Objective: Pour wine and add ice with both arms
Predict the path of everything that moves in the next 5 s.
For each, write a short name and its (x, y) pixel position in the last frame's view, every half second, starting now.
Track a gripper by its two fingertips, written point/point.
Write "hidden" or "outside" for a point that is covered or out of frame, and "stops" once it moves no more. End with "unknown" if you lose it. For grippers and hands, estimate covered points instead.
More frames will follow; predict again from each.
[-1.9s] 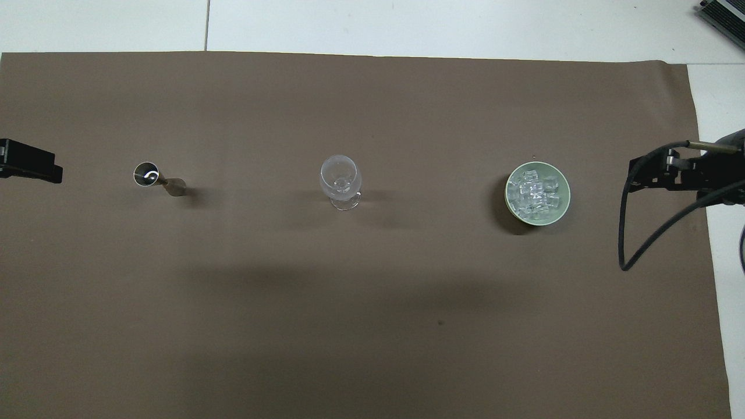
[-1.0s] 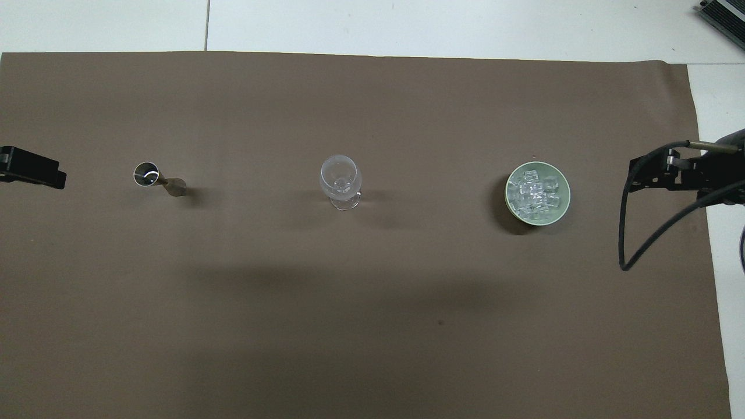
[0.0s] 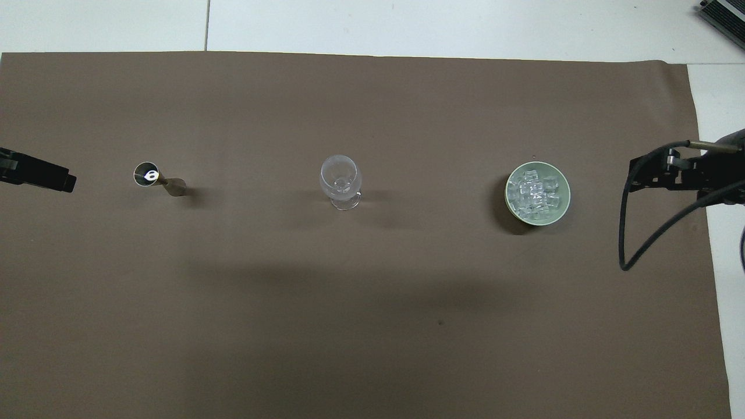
robot's left gripper: (68, 183)/(3, 169) (78, 184)/(13, 168) (65, 185)/(1, 166) (30, 190)/outside (39, 177)/(16, 145) (60, 180)/(55, 141) (108, 182)/(107, 144) (142, 188)/(143, 151) (158, 187)/(158, 147) (157, 188)/(157, 156) (162, 189)/(163, 162)

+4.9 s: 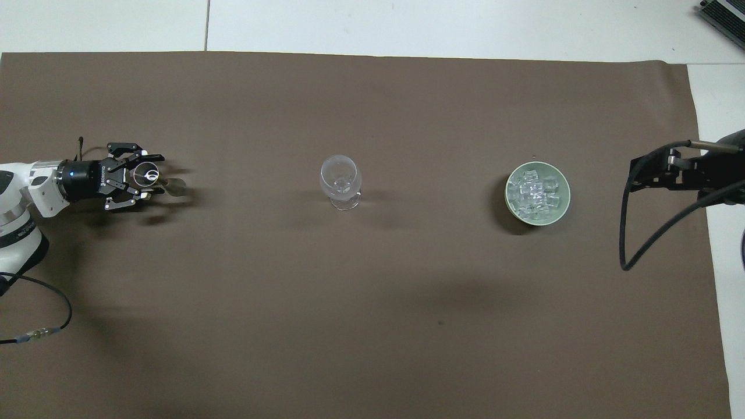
metal jigger: (160, 180) (158, 176) (162, 170) (160, 150) (216, 146) (242, 146) (274, 145) (286, 146) (293, 157) (293, 158) (297, 162)
robot's left gripper: (162, 189)/(163, 161) (165, 181)/(166, 170) (173, 173)/(173, 164) (174, 155)/(174, 144) (225, 154)/(226, 143) (260, 156)/(260, 145) (282, 151)/(281, 140) (293, 158)/(293, 146) (290, 169)/(290, 158) (293, 171)/(293, 160) (298, 174)/(298, 163)

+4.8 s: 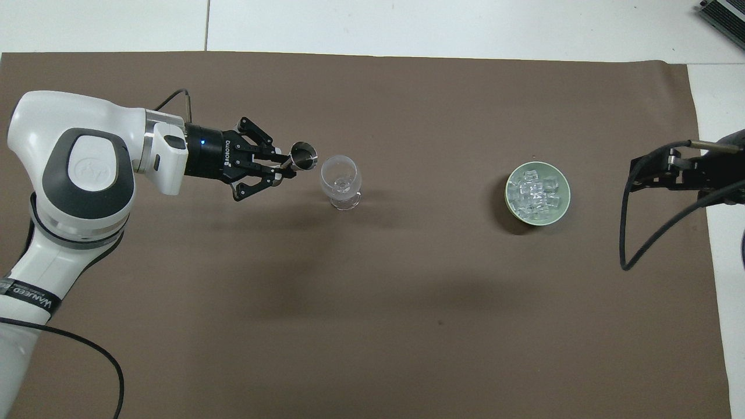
metal jigger: (294, 161) (302, 164) (303, 163) (305, 163) (307, 163) (307, 162) (306, 160) (306, 163) (306, 164) (308, 167) hidden

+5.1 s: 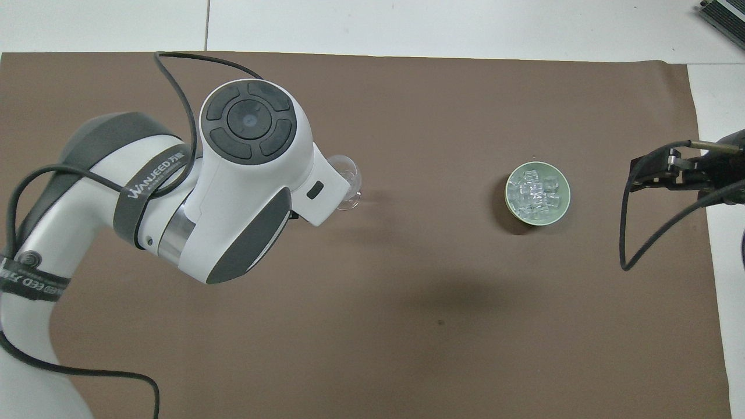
metal jigger: hidden (294, 174) (266, 146) (218, 142) (123, 161) (96, 183) (98, 187) (105, 191) stops
robot's left gripper: (291, 184)/(290, 173) (289, 178)/(286, 167) (241, 152)/(240, 142) (146, 154)/(147, 143) (110, 185)/(110, 175) (106, 191)/(106, 182) (113, 195)/(113, 186) (118, 199)/(118, 190) (117, 199)/(117, 190) (111, 204)/(110, 187) (82, 212)/(83, 191)
robot's right gripper: (698, 198)/(631, 184) (697, 197)/(631, 183) (697, 191)/(631, 177) (653, 183)/(596, 171) (604, 185)/(556, 180) (576, 190)/(531, 187) (557, 194)/(516, 192) (547, 194)/(521, 193) (546, 194)/(521, 193) (537, 193)/(527, 193) (543, 183)/(533, 182)

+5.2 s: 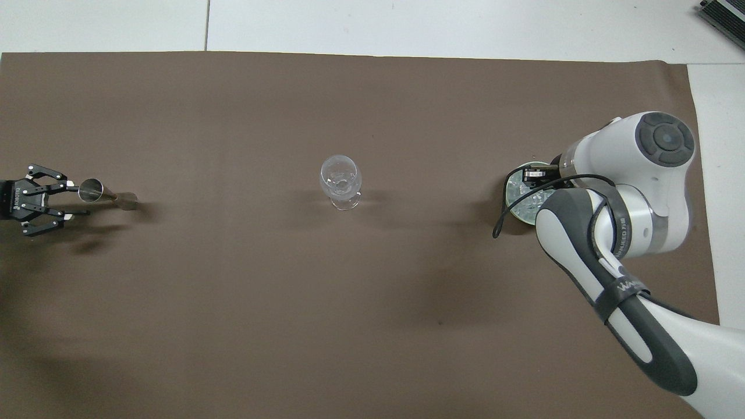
robot's left gripper: (55, 208)/(58, 185) (47, 184)/(49, 160) (124, 161)/(99, 142) (83, 161)/(30, 156) (66, 171)/(1, 167) (58, 171)/outside (54, 175)/outside (56, 176)/outside (75, 177)/(11, 181) (86, 178)/(22, 179) (78, 178)/(14, 179)
robot's right gripper: (552, 177)/(541, 176) (582, 177)/(570, 176) (580, 168)/(568, 165) (491, 168)/(479, 164) (416, 181)/(405, 175) (357, 179)/(346, 172) (342, 187)/(332, 180) (344, 186)/(334, 180) (346, 187)/(331, 178) (353, 187)/(328, 173) (417, 170)/(370, 143)

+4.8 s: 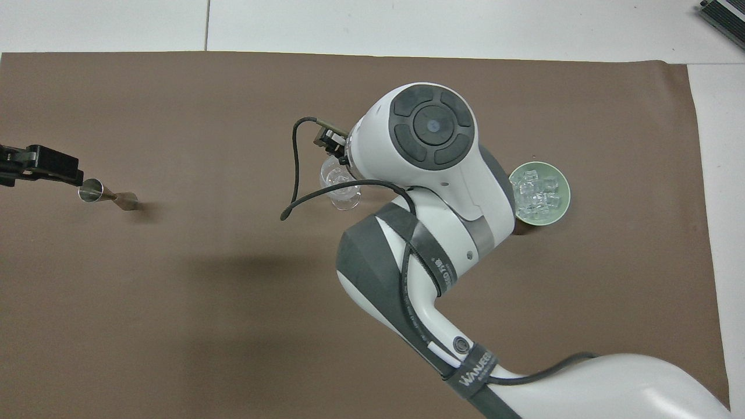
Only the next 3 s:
robot's left gripper: (76, 178)/(12, 179) (77, 176)/(12, 177) (72, 168)/(6, 169) (68, 167)/(3, 169) stops
robot's right gripper: (379, 177)/(334, 150) (501, 172)/(449, 147) (606, 197)/(542, 180) (651, 189)/(584, 176) (673, 210)/(605, 196) (672, 212)/(604, 200) (670, 212)/(602, 204)

